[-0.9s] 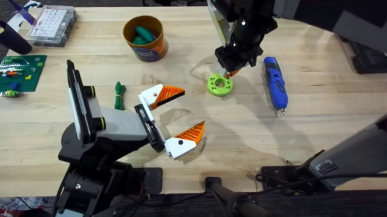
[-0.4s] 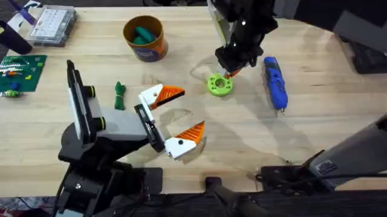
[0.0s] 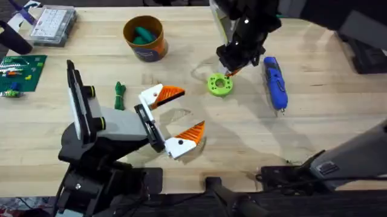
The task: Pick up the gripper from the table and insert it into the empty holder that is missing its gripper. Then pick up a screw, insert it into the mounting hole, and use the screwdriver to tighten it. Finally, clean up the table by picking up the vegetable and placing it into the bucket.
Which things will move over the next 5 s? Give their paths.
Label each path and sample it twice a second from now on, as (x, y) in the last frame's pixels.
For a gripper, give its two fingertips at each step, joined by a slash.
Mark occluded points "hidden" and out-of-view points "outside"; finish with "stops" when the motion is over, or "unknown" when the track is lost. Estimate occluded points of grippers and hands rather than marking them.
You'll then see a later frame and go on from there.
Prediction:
small black screw: (227, 80) (227, 80) (227, 80) (227, 80) (227, 80) (227, 80) (227, 80) (227, 80) (227, 79) (228, 61) (229, 47)
robot's right gripper: (229, 74)/(229, 74) (223, 81)/(247, 70) (224, 76)/(251, 67) (218, 79)/(243, 71) (224, 79)/(237, 75) (225, 78)/(233, 76) (227, 78)/(230, 77) (228, 78)/(228, 78) (229, 78)/(229, 78) (234, 60)/(234, 60) (213, 42)/(213, 42)

